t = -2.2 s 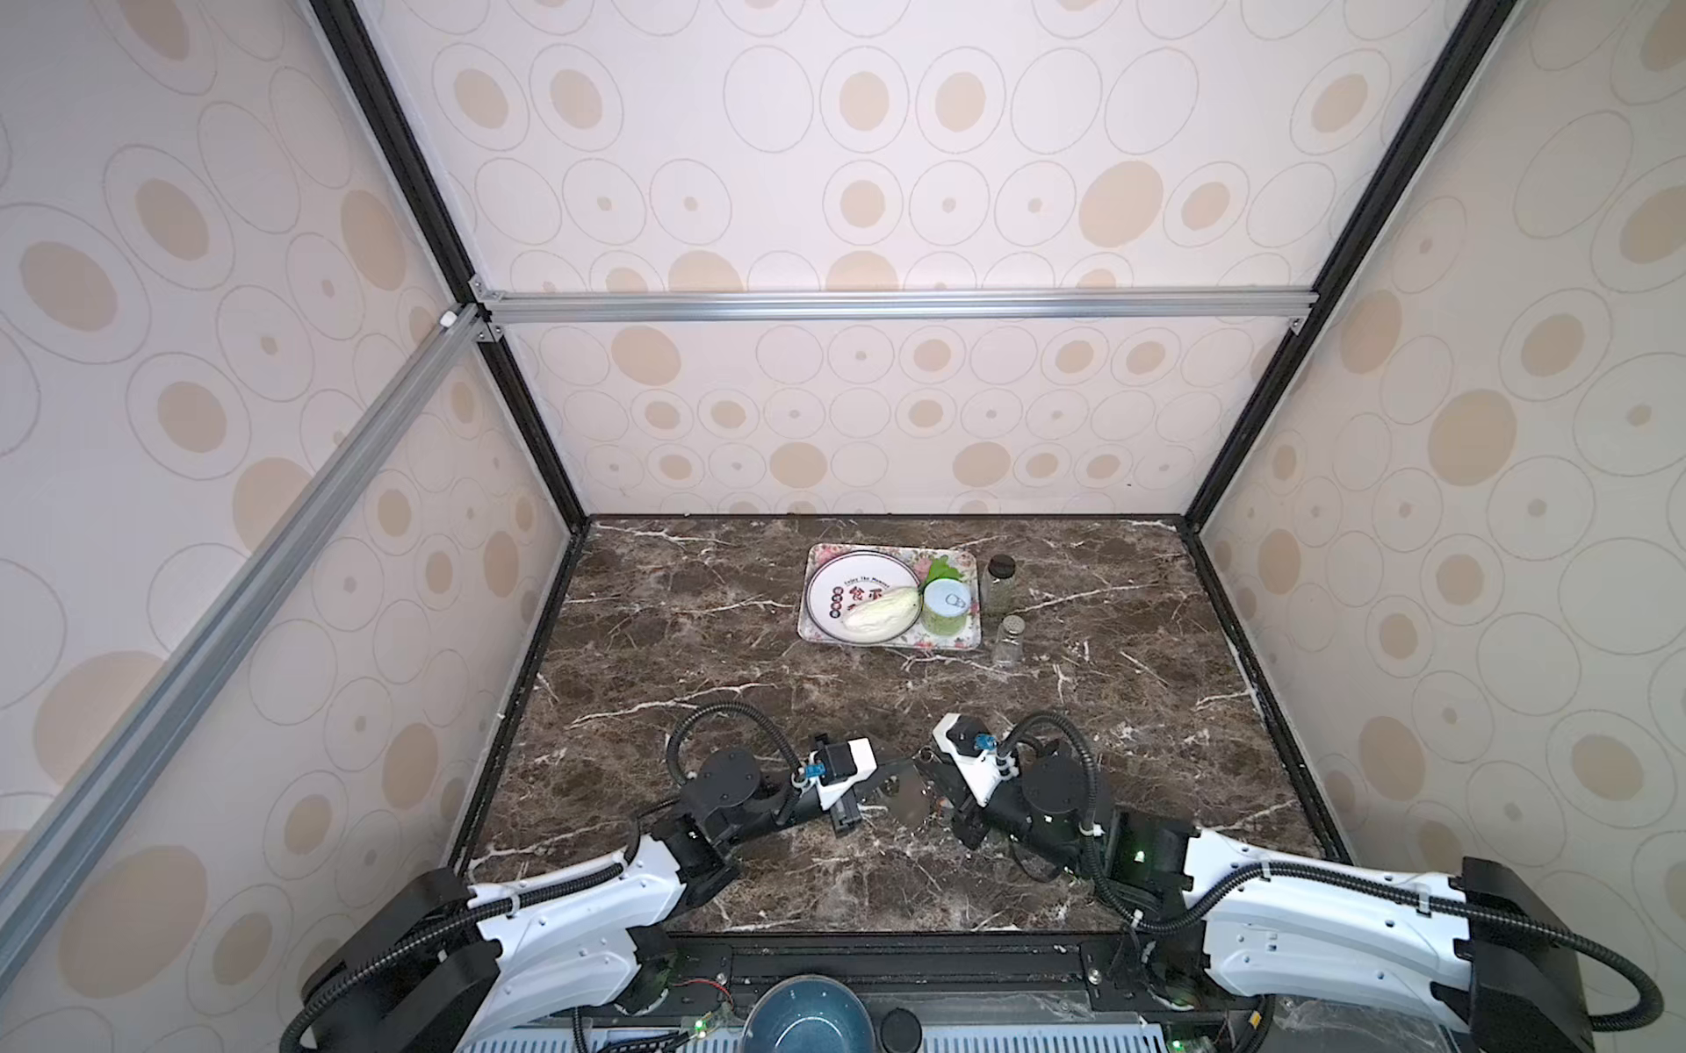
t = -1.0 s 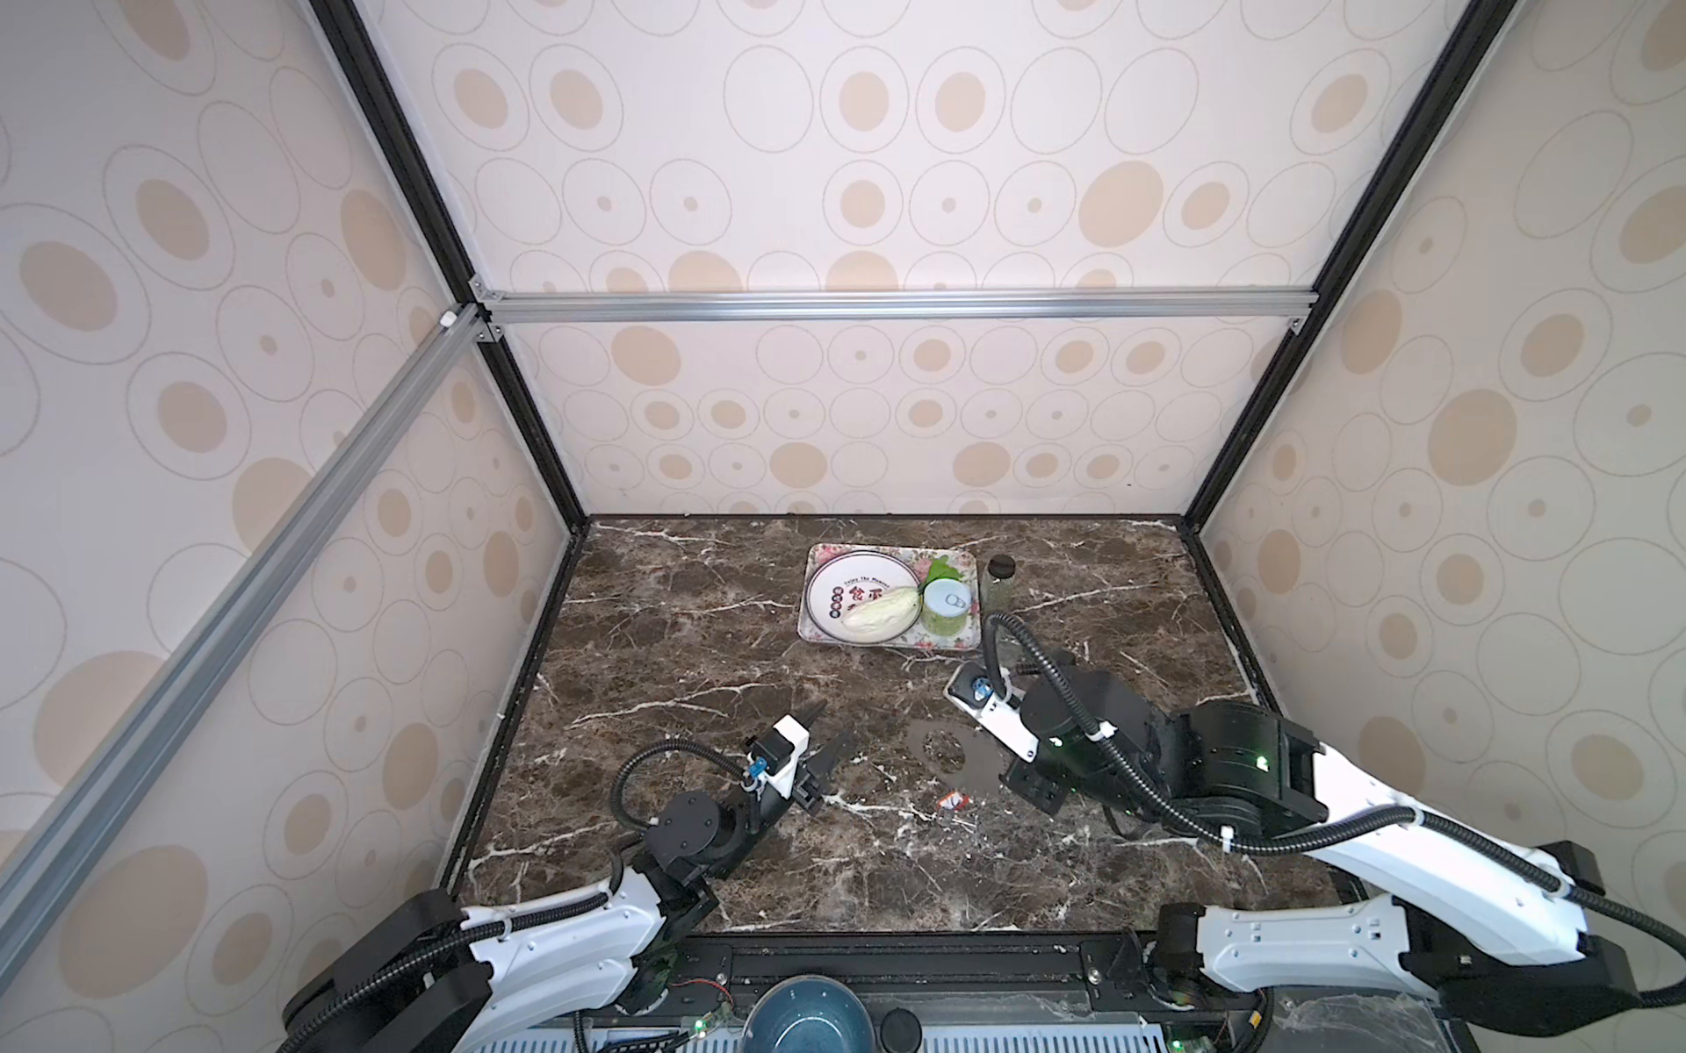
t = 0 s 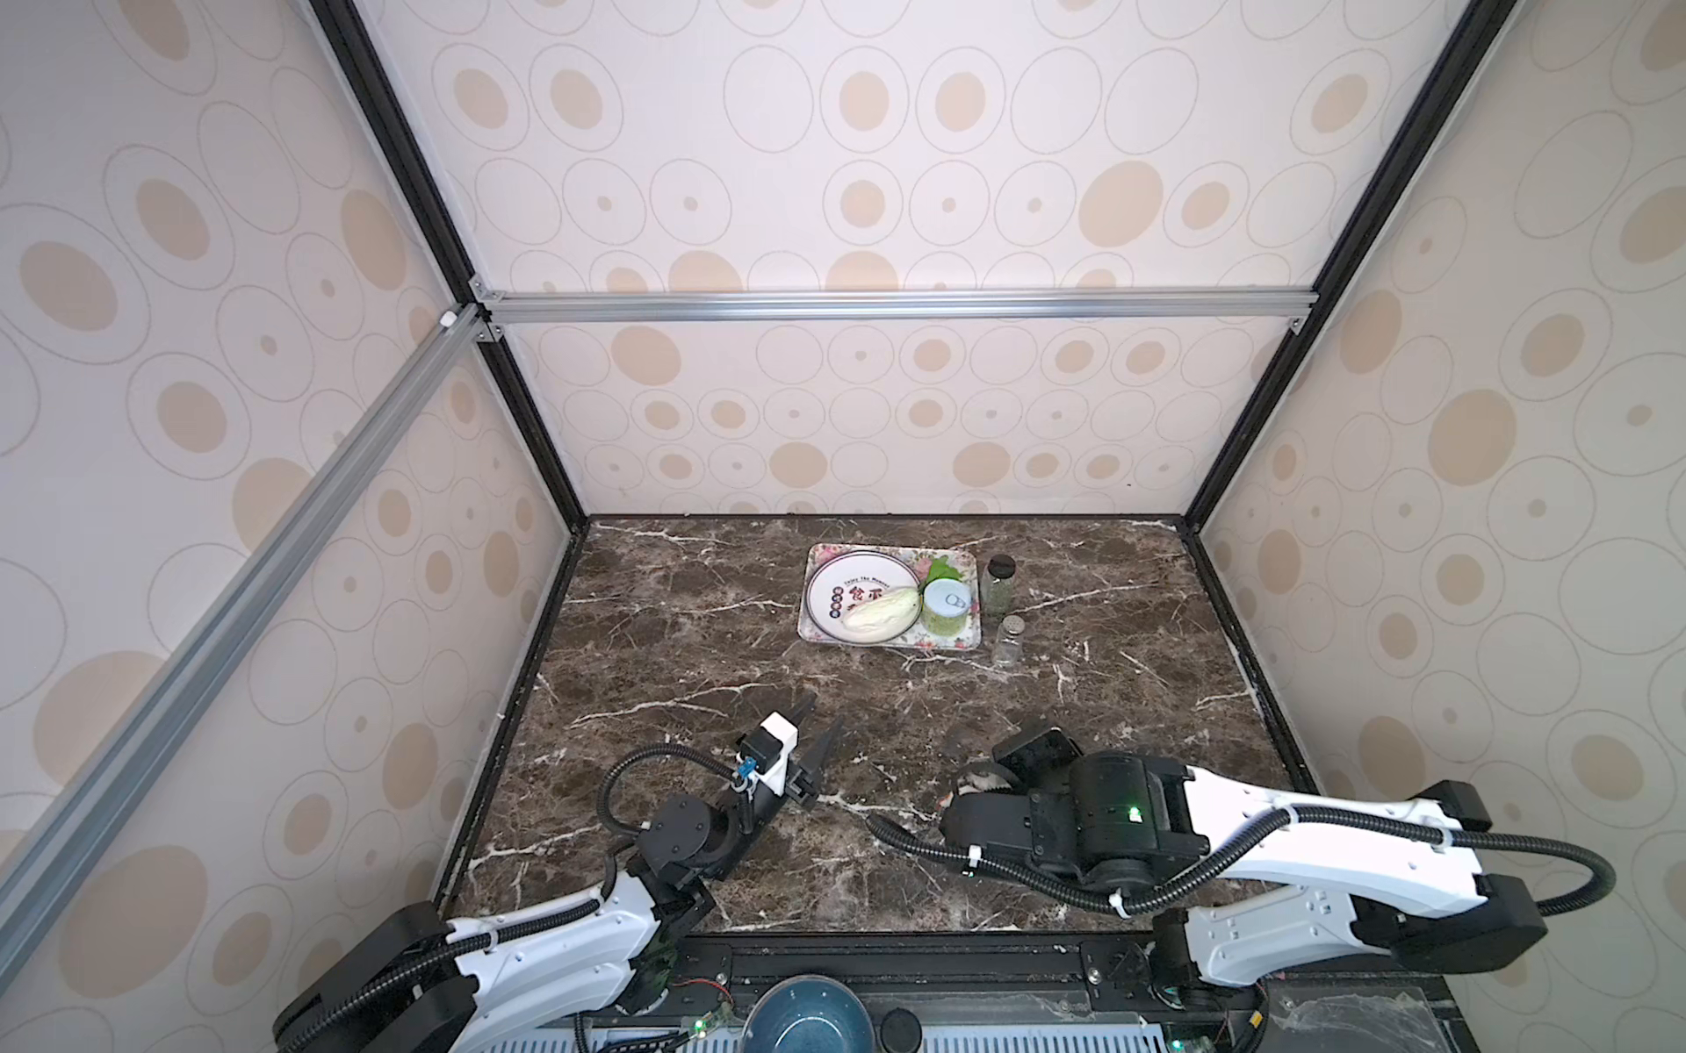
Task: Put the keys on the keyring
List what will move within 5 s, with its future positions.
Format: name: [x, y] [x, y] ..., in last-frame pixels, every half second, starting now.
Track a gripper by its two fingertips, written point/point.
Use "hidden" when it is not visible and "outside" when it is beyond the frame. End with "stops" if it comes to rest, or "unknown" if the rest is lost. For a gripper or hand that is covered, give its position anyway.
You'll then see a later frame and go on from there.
robot's left gripper: [819, 698]/[842, 716] [819, 698]/[842, 716] [817, 697]/[840, 715] [817, 697]/[840, 716] [800, 697]/[829, 717] [754, 684]/[798, 700] stops
robot's right gripper: [1034, 726]/[1033, 725] [1024, 717]/[1023, 716] [1035, 725]/[1034, 724] [1037, 720]/[1037, 719] [1015, 713]/[1015, 712] [945, 730]/[946, 729] [920, 732]/[920, 731] [894, 720]/[895, 719] [927, 709]/[928, 708] [919, 736]/[920, 735] [912, 735]/[919, 730]

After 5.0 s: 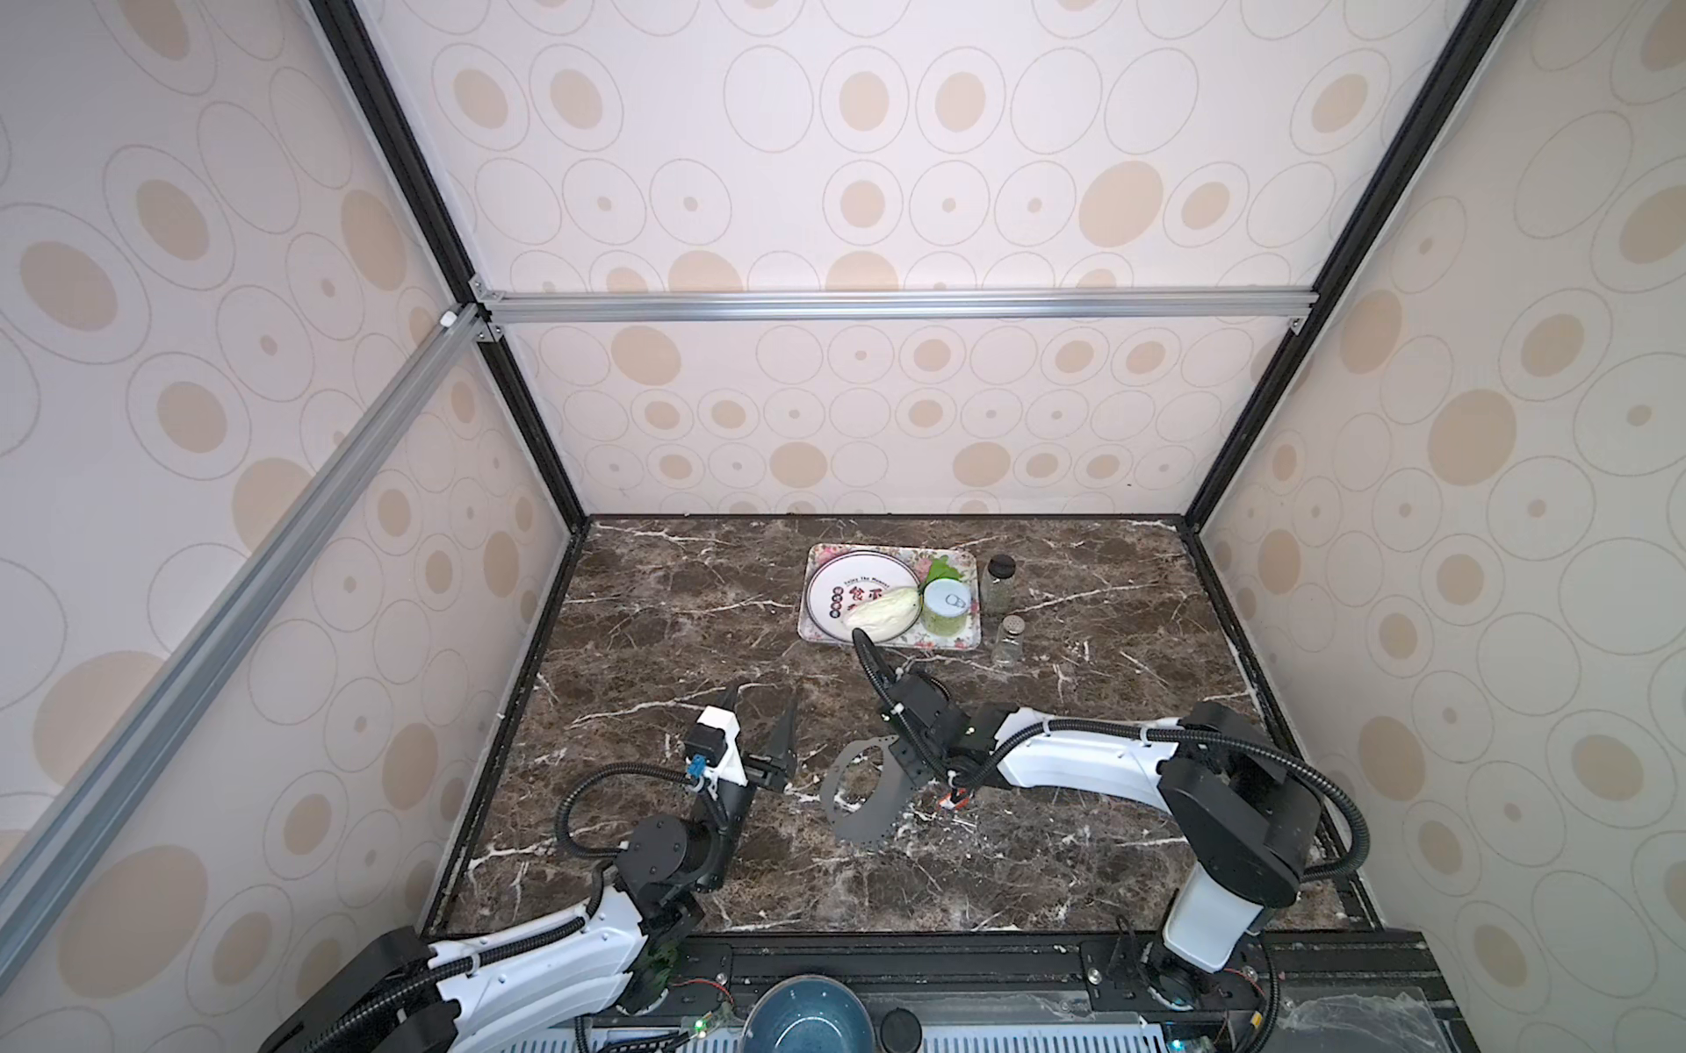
robot's left gripper: [743, 682]/[793, 696] [742, 681]/[793, 696] [764, 686]/[813, 706] [810, 682]/[855, 707] [802, 679]/[850, 704] [798, 677]/[846, 702] [844, 691]/[875, 729] [898, 619]/[910, 665] [882, 712]/[862, 748] [900, 765]/[875, 784] [915, 803]/[899, 811]
robot's right gripper: [912, 735]/[919, 730] [920, 725]/[930, 719] [929, 767]/[940, 759] [905, 780]/[916, 771] [897, 782]/[907, 775] [904, 783]/[916, 777] [972, 718]/[991, 711] [1027, 735]/[1046, 730] [1029, 719]/[1048, 716] stops

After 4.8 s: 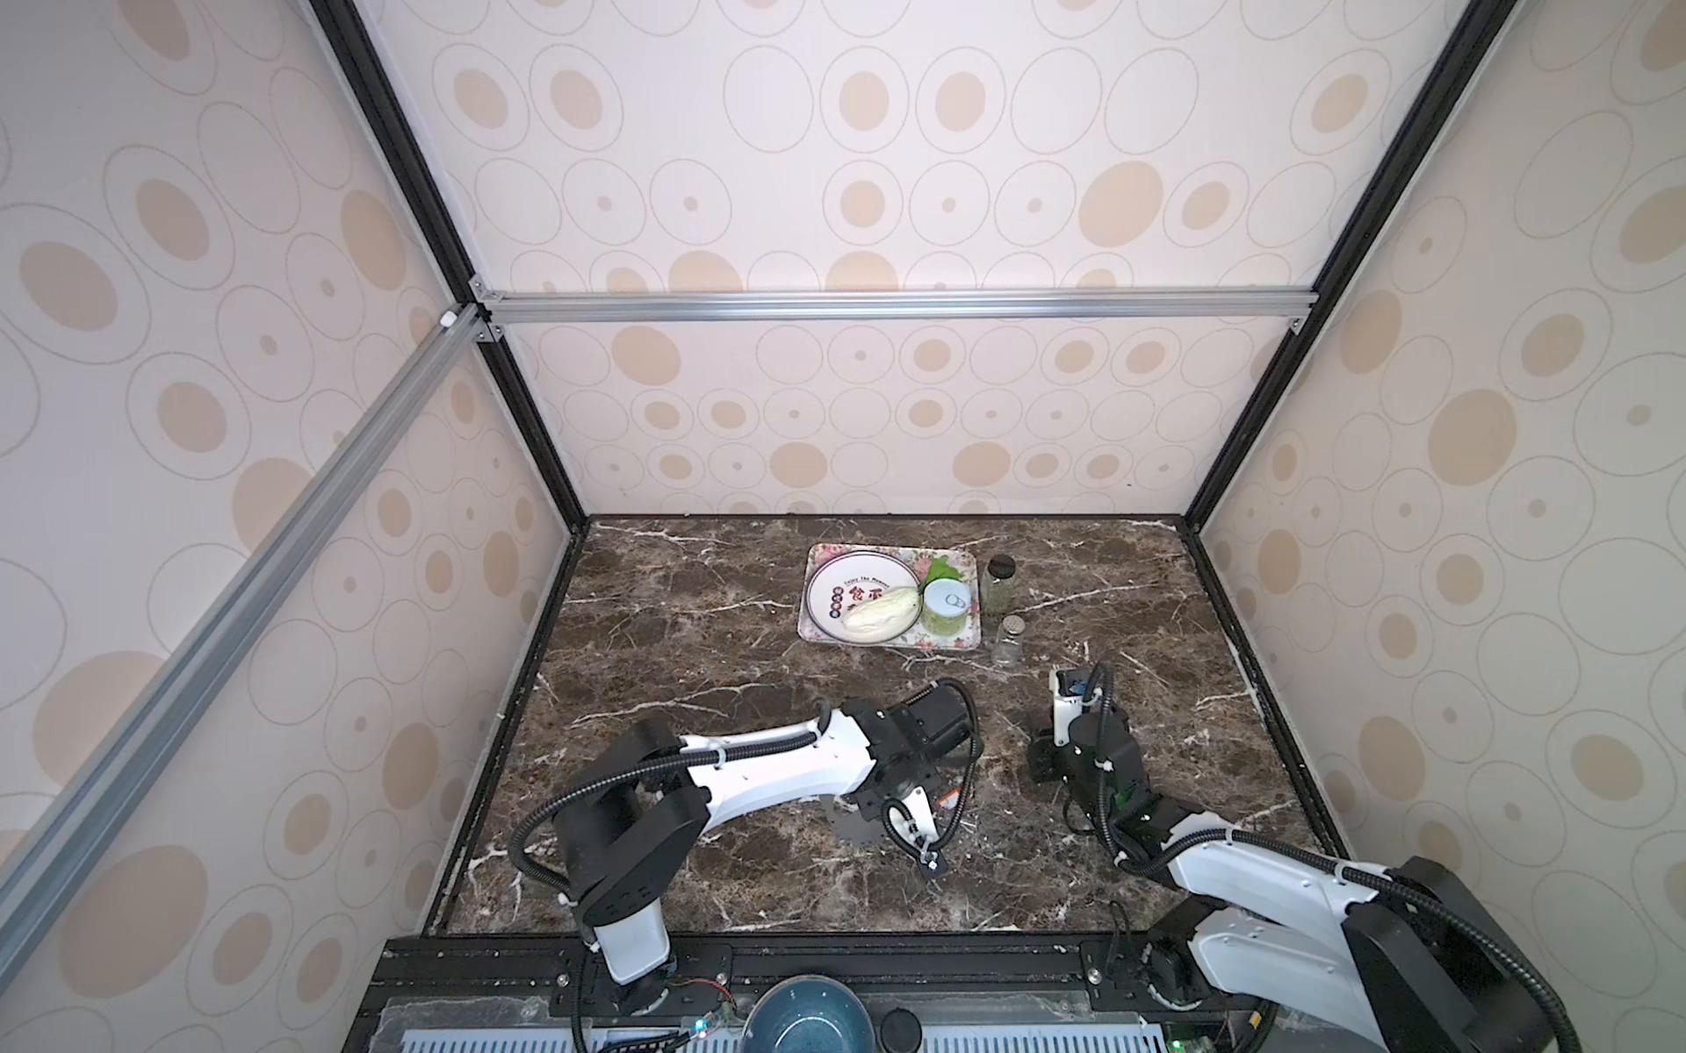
grey metal keyring plate: [869, 792] [869, 792] [869, 795] [869, 798] [877, 798] [882, 785] [885, 756] [881, 747] [876, 745] [876, 750] [884, 759]
robot's left gripper: [916, 787]/[894, 800] [909, 816]/[893, 822] [903, 819]/[898, 821] [900, 821]/[900, 821] [922, 818]/[922, 818] [925, 775]/[925, 775] [907, 716]/[907, 716] [899, 677]/[899, 677] [875, 695]/[875, 695] [879, 701]/[879, 701] [894, 724]/[894, 724]
robot's right gripper: [1028, 713]/[1048, 710] [1028, 714]/[1047, 711] [1027, 714]/[1047, 711] [1026, 715]/[1045, 712] [1026, 715]/[1045, 712] [1026, 716]/[1044, 713] [1024, 714]/[1043, 711] [1022, 713]/[1042, 710] [1019, 712]/[1039, 709] [1017, 709]/[1037, 706] [1005, 747]/[1019, 744]

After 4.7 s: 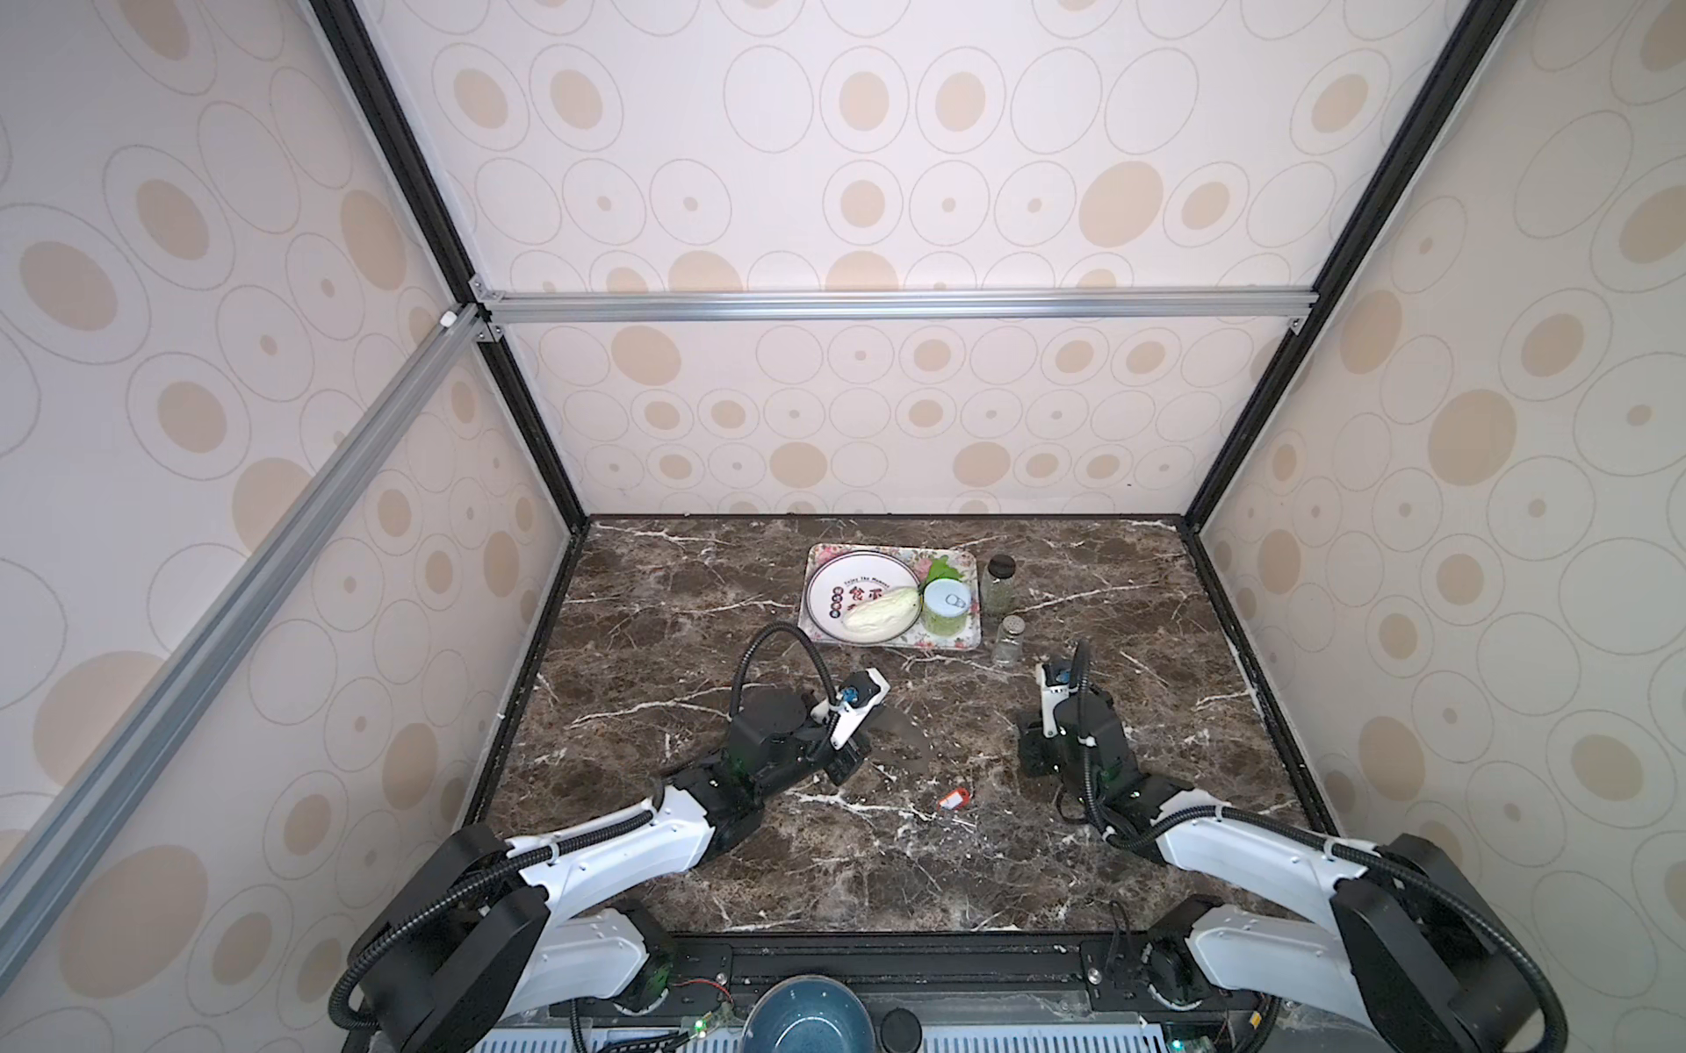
key with red tag: [954, 798] [954, 798] [954, 798] [954, 798] hidden [967, 819] [947, 825] [929, 826] stops
robot's left gripper: [883, 706]/[883, 706] [902, 728]/[902, 728] [906, 731]/[906, 731] [901, 731]/[901, 731] stops
robot's right gripper: [1018, 714]/[1036, 712] [991, 771]/[1003, 767] [963, 810]/[974, 805] [960, 781]/[966, 779] [949, 770]/[955, 768] [962, 797]/[968, 795] [958, 821]/[963, 819] [935, 824]/[940, 822] [949, 786]/[958, 780] [963, 798]/[974, 787] [942, 795]/[954, 783]

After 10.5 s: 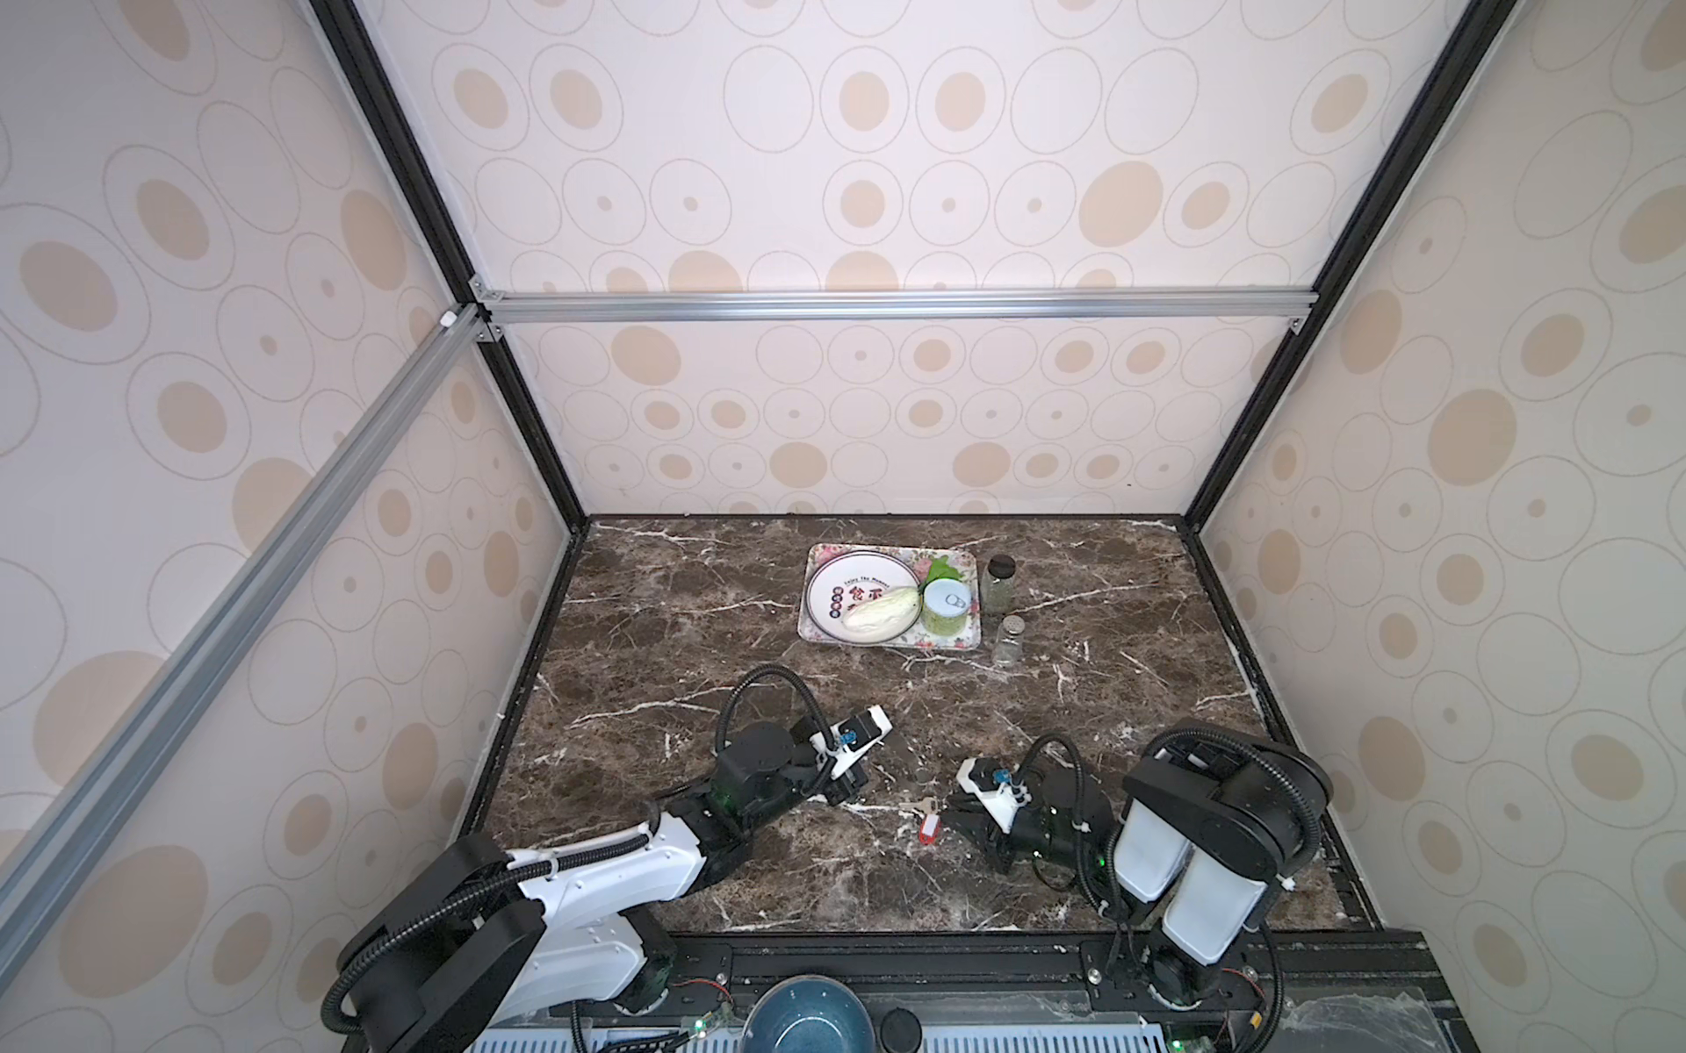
grey metal keyring plate: [882, 766] [882, 766] [882, 766] [882, 766] [882, 766] [882, 771] [882, 783] [889, 799] [901, 819] stops
key with red tag: [930, 824] [923, 824] [920, 824] [917, 823] [918, 815] [938, 794] [971, 767] [993, 756] [998, 766] hidden hidden
robot's left gripper: [887, 725]/[887, 725] [887, 725]/[887, 725] [887, 725]/[887, 725] [887, 725]/[887, 725] [887, 724]/[887, 725] [887, 724]/[887, 725] [884, 731]/[884, 731] [905, 771]/[905, 772] [924, 801]/[924, 801] stops
robot's right gripper: [941, 817]/[946, 804] [936, 817]/[940, 807] [933, 816]/[935, 809] [930, 815]/[932, 808] [929, 808]/[929, 808] [945, 778]/[945, 778] [965, 766]/[965, 766] [1013, 743]/[1013, 743] [989, 766]/[989, 766] [952, 817]/[952, 817] [939, 828]/[939, 828]

